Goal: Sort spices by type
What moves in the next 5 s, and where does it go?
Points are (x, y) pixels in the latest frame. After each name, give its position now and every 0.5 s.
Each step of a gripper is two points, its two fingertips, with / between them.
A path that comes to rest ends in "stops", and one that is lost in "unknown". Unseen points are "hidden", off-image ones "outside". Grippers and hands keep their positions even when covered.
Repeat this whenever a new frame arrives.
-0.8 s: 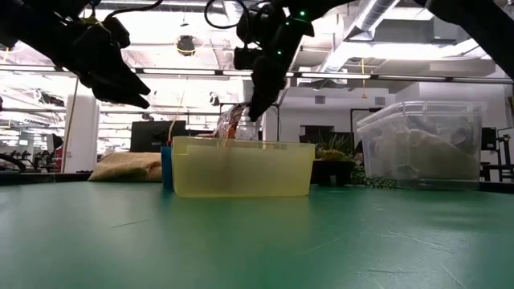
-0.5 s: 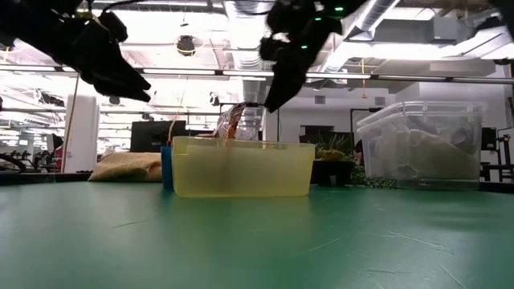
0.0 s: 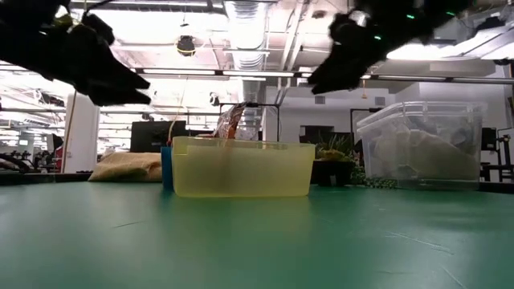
robot's left gripper: (151, 100)/(151, 88) (134, 96)/(133, 89) (125, 84)/(124, 75) (108, 77)/(103, 69) (89, 77)/(65, 67) (80, 71)/(54, 64) (68, 37)/(43, 26) (76, 55)/(54, 47) (115, 53)/(106, 38) (133, 85)/(132, 78) (134, 88)/(134, 82)
robot's right gripper: (303, 83)/(308, 93) (344, 82)/(346, 97) (374, 45)/(373, 63) (405, 61)/(397, 78) (447, 21)/(417, 48) (446, 31)/(417, 59) (446, 37)/(417, 64) (446, 41)/(417, 68) stops

